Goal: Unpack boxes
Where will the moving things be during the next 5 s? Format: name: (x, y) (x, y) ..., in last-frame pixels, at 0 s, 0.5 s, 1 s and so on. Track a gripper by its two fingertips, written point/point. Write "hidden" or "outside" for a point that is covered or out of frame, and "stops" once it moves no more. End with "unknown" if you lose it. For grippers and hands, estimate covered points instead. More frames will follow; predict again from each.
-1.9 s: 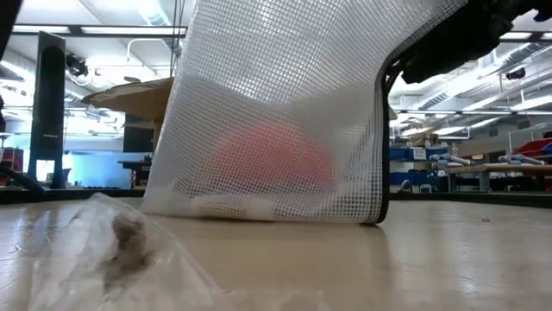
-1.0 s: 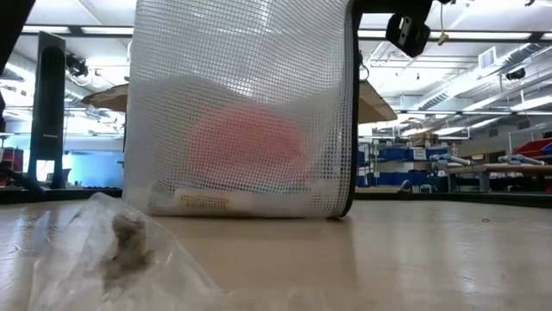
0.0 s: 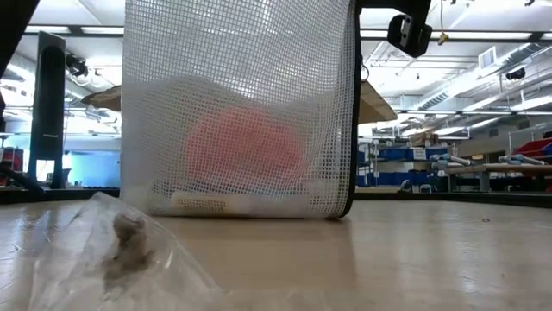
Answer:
white mesh zipper pouch: (239, 86) (241, 88) (241, 89) (241, 90) (241, 90) (241, 89) (246, 86) (252, 82) (260, 76) (306, 59) (304, 75)
pink flower-shaped pill organizer: (244, 149) (244, 156) (240, 156) (237, 156) (237, 155) (238, 155) (264, 133) (296, 105) (319, 104) (362, 78) (352, 117)
white pill bottle: (317, 197) (317, 198) (318, 198) (319, 199) (319, 199) (321, 199) (366, 197) (423, 194) (452, 182) (480, 181) (485, 183)
toothpaste tube: (241, 194) (241, 196) (237, 196) (235, 196) (235, 196) (235, 196) (245, 189) (259, 180) (280, 175) (341, 147) (321, 167)
small white tube with yellow label: (211, 203) (211, 207) (204, 207) (200, 206) (200, 206) (200, 206) (213, 187) (229, 163) (269, 156) (298, 143) (274, 165)

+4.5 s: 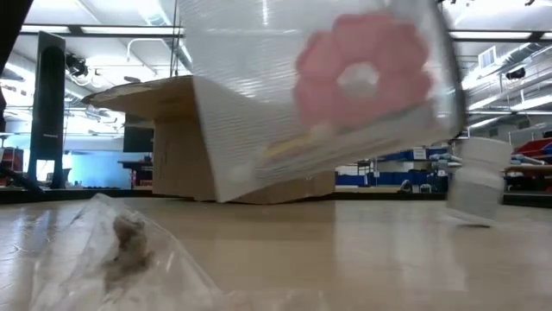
white mesh zipper pouch: (306, 59) (304, 75) (302, 92) (296, 105) (282, 102) (266, 82) (279, 60) (300, 33) (320, 10) (310, 2) hidden
pink flower-shaped pill organizer: (362, 78) (352, 117) (341, 155) (328, 181) (335, 181) (379, 177) (448, 192) (502, 206) stops
white pill bottle: (480, 181) (485, 183) (490, 184) (493, 185) (493, 185) (493, 185) hidden hidden hidden hidden hidden
toothpaste tube: (341, 147) (321, 167) (301, 187) (283, 200) (272, 199) (267, 192) (303, 148) (348, 87) hidden hidden hidden
small white tube with yellow label: (298, 143) (274, 165) (250, 187) (229, 201) (226, 198) (243, 185) (273, 145) (311, 87) hidden hidden hidden

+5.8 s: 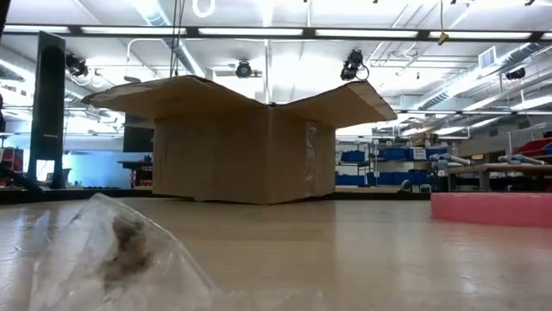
white mesh zipper pouch: hidden hidden hidden (323, 17) (342, 36) (325, 75) (270, 120) (243, 169) (254, 214) stops
toothpaste tube: hidden hidden hidden (367, 41) (393, 66) (394, 117) (347, 176) (326, 213) (341, 216) stops
small white tube with yellow label: hidden hidden hidden (279, 58) (303, 68) hidden hidden hidden hidden hidden hidden
clear plastic scrap with brown clump: (121, 257) (121, 257) (121, 257) (121, 257) (121, 257) (121, 257) (121, 257) (102, 259) (65, 262) stops

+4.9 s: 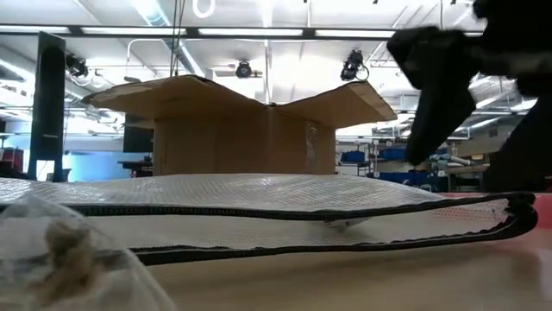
white mesh zipper pouch: (254, 214) (269, 223) (272, 226) (244, 189) (234, 181) (234, 181) (226, 180) (229, 117) (241, 99) (253, 98) (300, 95)
toothpaste tube: (341, 216) (348, 215) (349, 214) (336, 208) (328, 207) (327, 206) (322, 205) (332, 194) (345, 194) (358, 195) (396, 197)
clear plastic scrap with brown clump: (65, 262) (65, 262) (65, 262) (65, 262) (65, 262) (65, 262) (65, 262) (65, 262) (97, 257) stops
left gripper: outside outside outside outside (205, 14)/(334, 27) (249, 92)/(299, 93) (267, 149)/(274, 146) (340, 48)/(348, 42) outside outside outside
right gripper: (412, 163)/(488, 188) (418, 175)/(524, 211) (418, 208)/(529, 247) (348, 120)/(380, 152) (326, 101)/(342, 122) (321, 101)/(337, 119) (323, 109)/(340, 119) outside outside outside outside

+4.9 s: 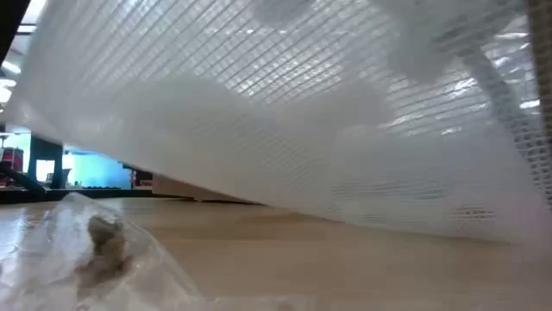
white mesh zipper pouch: (298, 95) (310, 97) (314, 97) (315, 97) (317, 97) (343, 100) (352, 107) (342, 145) (340, 171) (350, 179) (388, 196)
pink flower-shaped pill organizer: (502, 209) hidden hidden hidden hidden hidden (467, 113) (350, 184) (283, 223) (290, 215) (354, 217)
white pill bottle: (427, 39) (483, 216) (480, 216) (480, 216) (480, 216) (513, 219) (523, 222) (498, 237) (486, 246) (493, 246) hidden
toothpaste tube: (392, 197) (410, 199) (410, 199) (410, 199) (410, 199) (431, 201) (430, 203) (401, 200) (384, 199) hidden hidden
clear plastic scrap with brown clump: (97, 257) (97, 257) (97, 257) (97, 257) (97, 257) (97, 257) (99, 259) (113, 266) (105, 254) (67, 214) hidden

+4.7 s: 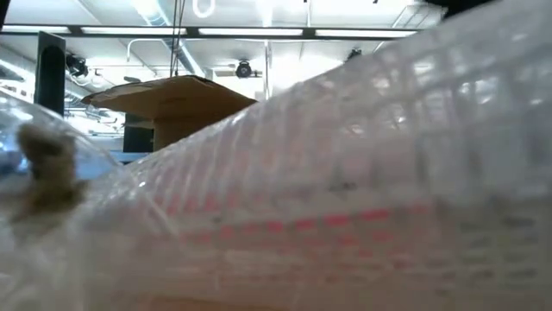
white mesh zipper pouch: (354, 181) (411, 206) (463, 225) (489, 218) (516, 210) (522, 209) stops
pink flower-shaped pill organizer: (293, 212) (394, 220) (479, 226) (502, 223) (526, 221) (530, 220) stops
open cardboard box: (244, 145) (244, 145) (244, 145) (244, 145) (244, 145) (244, 145) (244, 145) (246, 145) (264, 113) (292, 58) (302, 46)
left gripper: outside outside outside outside outside (256, 24)/(267, 10) (266, 87)/(274, 80) (279, 121)/(285, 118) outside outside outside
right gripper: outside outside outside outside outside (383, 18)/(388, 20) (399, 28)/(405, 30) (406, 40)/(412, 42) (417, 30)/(422, 32) (433, 10)/(438, 13) outside

